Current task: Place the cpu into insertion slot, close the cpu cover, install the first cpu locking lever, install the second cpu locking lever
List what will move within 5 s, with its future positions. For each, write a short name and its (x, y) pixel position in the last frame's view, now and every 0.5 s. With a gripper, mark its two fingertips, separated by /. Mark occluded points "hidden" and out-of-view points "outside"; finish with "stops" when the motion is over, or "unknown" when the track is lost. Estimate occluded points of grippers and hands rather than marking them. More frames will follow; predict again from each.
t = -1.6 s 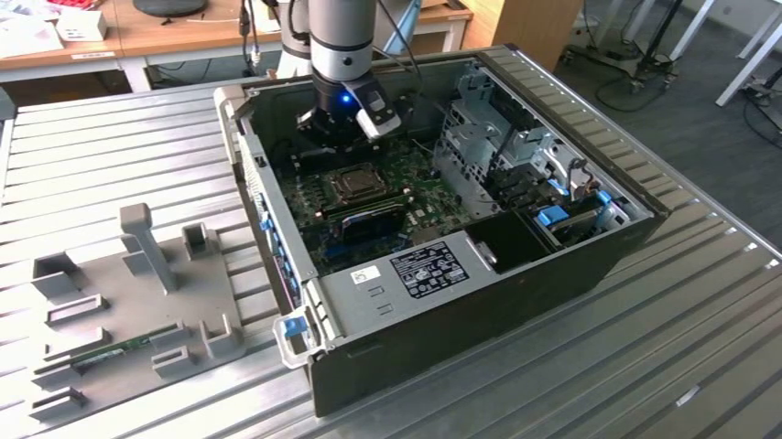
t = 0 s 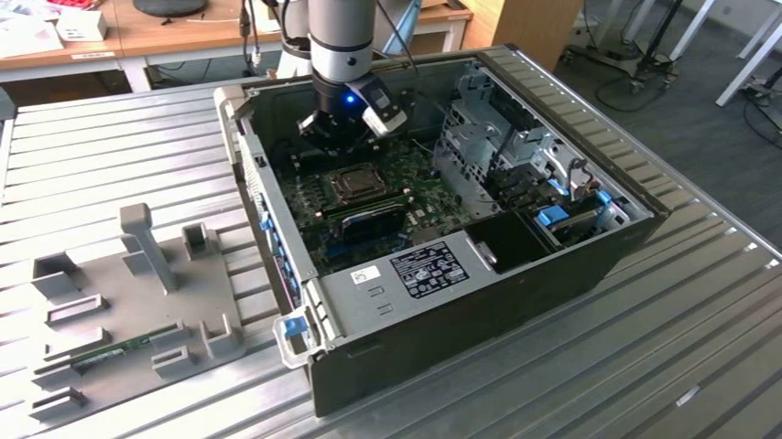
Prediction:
black robot gripper: (338, 165)/(345, 163) (338, 165)/(345, 163) (338, 165)/(345, 163) (341, 165)/(347, 163) (344, 165)/(350, 163) (349, 165)/(356, 163) (351, 165)/(357, 164) (352, 166)/(358, 165) (353, 166)/(359, 165) stops

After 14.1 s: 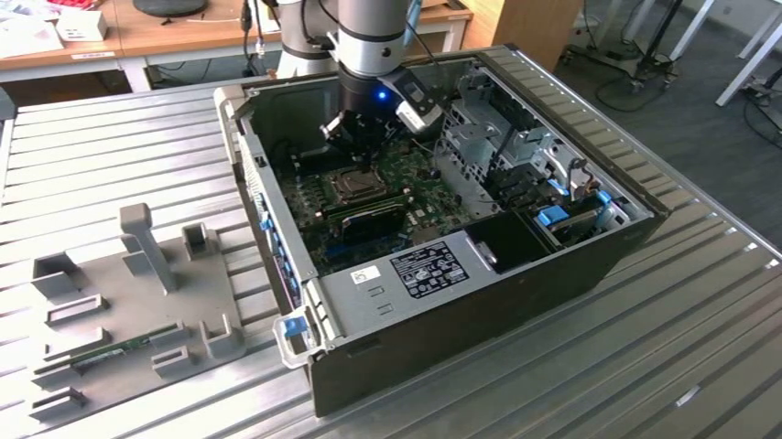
black robot gripper: (362, 171)/(368, 169) (363, 174)/(370, 173) (365, 177)/(371, 176) (365, 179)/(371, 178) (365, 180)/(371, 179) (364, 181)/(370, 179) (363, 181)/(370, 180) (362, 182)/(368, 181) (358, 184)/(364, 183) (354, 187)/(360, 185) (351, 188)/(357, 186)

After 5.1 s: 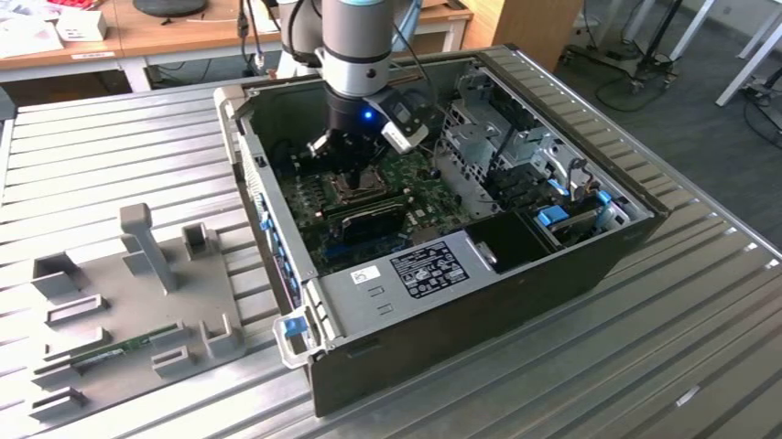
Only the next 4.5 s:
black robot gripper: (351, 188)/(357, 187) (349, 190)/(355, 188) (346, 192)/(353, 191) (343, 195)/(349, 194) (342, 197)/(348, 196) (341, 199)/(347, 198) (340, 201)/(346, 200) stops

